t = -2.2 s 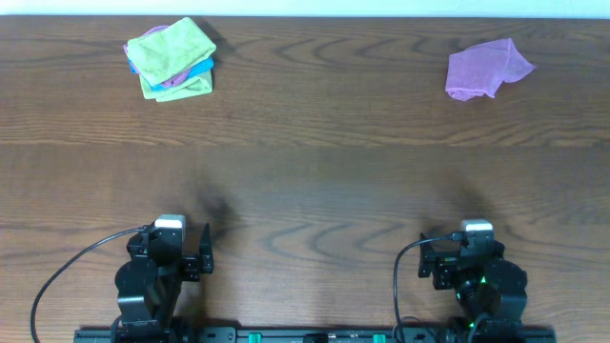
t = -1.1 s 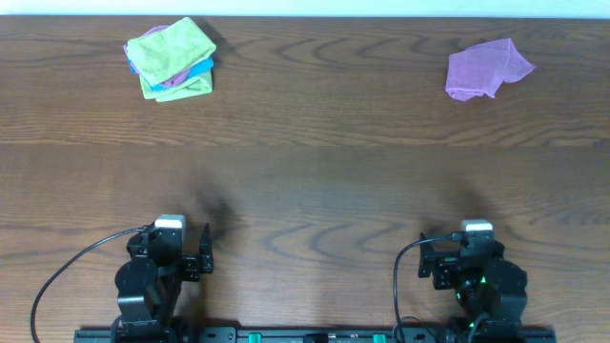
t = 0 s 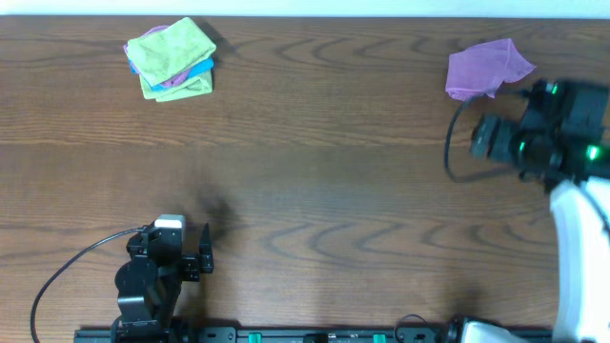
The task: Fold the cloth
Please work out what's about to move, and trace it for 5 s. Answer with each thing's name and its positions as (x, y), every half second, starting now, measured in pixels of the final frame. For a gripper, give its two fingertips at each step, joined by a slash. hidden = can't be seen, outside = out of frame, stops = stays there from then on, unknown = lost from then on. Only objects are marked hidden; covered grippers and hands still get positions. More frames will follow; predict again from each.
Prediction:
purple cloth: (486, 70) (486, 70) (486, 70) (486, 70) (484, 70) (484, 71) (486, 78) (453, 102) (379, 154) (331, 184) (331, 149)
robot's right gripper: (475, 128)/(526, 142) (497, 75)/(543, 91) (487, 55)/(527, 68) (477, 69)/(502, 79) (476, 72)/(498, 82) (480, 74)/(492, 80) (489, 75)/(489, 75) (462, 87)/(462, 87) (362, 148)/(362, 148) (335, 208)/(335, 208) (365, 123)/(413, 111)

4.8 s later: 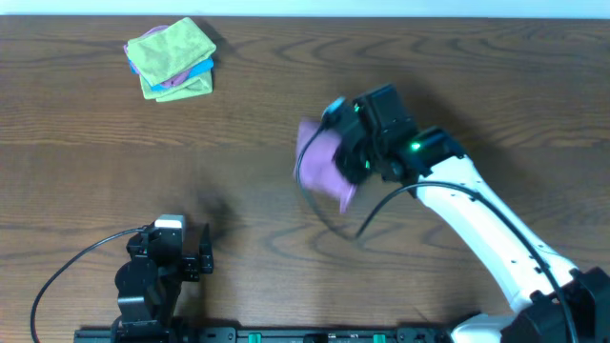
purple cloth: (326, 164) (340, 126) (345, 111) (345, 111) (346, 112) (347, 112) (348, 113) (381, 141) (395, 174) (355, 153) (299, 137)
robot's right gripper: (340, 148)/(346, 144) (372, 135)/(420, 125) (369, 157)/(405, 150) (367, 152)/(398, 146) (377, 150)/(408, 145) (378, 153)/(402, 150) (389, 154)/(389, 154) (412, 139)/(412, 139) (437, 152)/(437, 152) (380, 106)/(380, 106) (298, 90)/(298, 90)

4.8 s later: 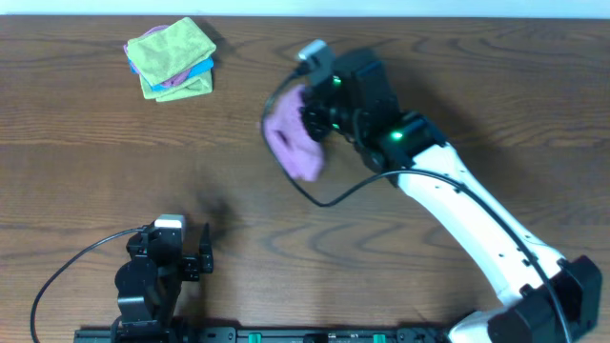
purple cloth: (295, 132) (306, 145) (311, 150) (311, 150) (311, 150) (311, 151) (310, 155) stops
robot's left gripper: (159, 223)/(206, 226) (158, 223)/(206, 225) (158, 221)/(206, 223) (170, 227)/(215, 225) (187, 198)/(229, 191) (210, 180)/(246, 175) (211, 180)/(246, 174) (231, 200)/(265, 185) (273, 195)/(290, 190) (277, 192)/(289, 189) (264, 190)/(277, 189)
robot's right gripper: (295, 92)/(295, 92) (332, 117)/(370, 97) (335, 142)/(374, 131) (343, 182)/(376, 181) (337, 188)/(364, 188) (325, 188)/(346, 188) (328, 195)/(328, 196) (337, 210)/(347, 211) (331, 201)/(344, 201) (325, 195)/(325, 195) (326, 195)/(326, 195)

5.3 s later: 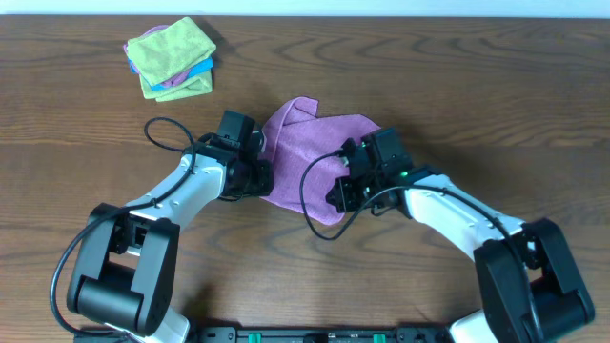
robot's left gripper: (261, 187)/(271, 186) (244, 179)/(254, 178) (212, 179)/(213, 179) (256, 160)/(256, 160) (264, 177)/(265, 177) (240, 169)/(241, 169) (214, 166)/(215, 166) (232, 173)/(232, 173) (256, 174)/(257, 174) (265, 156)/(266, 156) (262, 174)/(262, 175)
robot's right gripper: (326, 200)/(326, 200) (329, 218)/(329, 218) (331, 218)/(331, 218) stops

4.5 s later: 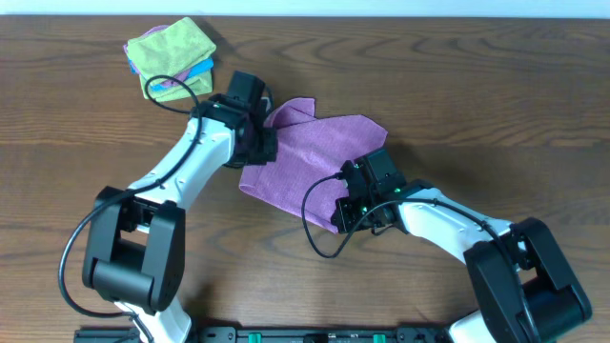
purple cloth: (311, 163) (306, 164) (302, 165) (301, 165) (313, 163) (322, 162) stops
robot's left gripper: (266, 157)/(267, 157) (261, 175)/(262, 175) (231, 170)/(231, 170) (193, 173)/(194, 173) (203, 185)/(204, 185) (212, 177)/(252, 168) (234, 199)/(270, 183) (259, 219)/(290, 198) (266, 213)/(296, 196) (282, 210)/(282, 210) (281, 216)/(282, 216)
robot's right gripper: (332, 222)/(332, 222) (332, 222)/(332, 222) (333, 223)/(333, 223) (334, 223)/(334, 223) (380, 200)/(380, 200) (368, 191)/(391, 193) (396, 208)/(421, 216) (398, 208)/(423, 215) (398, 213)/(422, 221) (398, 208)/(423, 215) (392, 203)/(416, 210)

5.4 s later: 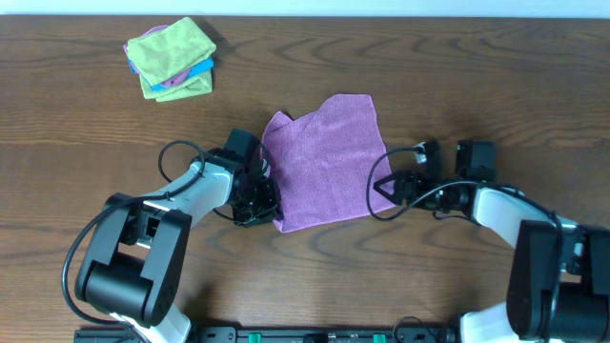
robot's left gripper: (281, 217)/(281, 217) (276, 214)/(276, 214) (272, 175)/(272, 174) (263, 199)/(263, 199) (264, 202)/(264, 202) (275, 164)/(276, 164) (279, 146)/(279, 146) (272, 142)/(273, 142) (266, 141)/(271, 140) (253, 139)/(272, 129) (288, 139)/(289, 139)
robot's right gripper: (376, 187)/(395, 192) (370, 205)/(370, 205) (380, 177)/(380, 177) (388, 212)/(388, 212) (394, 212)/(394, 212) (395, 171)/(395, 171) (388, 155)/(388, 155) (383, 153)/(383, 153) (380, 144)/(394, 144) (378, 152)/(400, 152) (388, 157)/(421, 167)

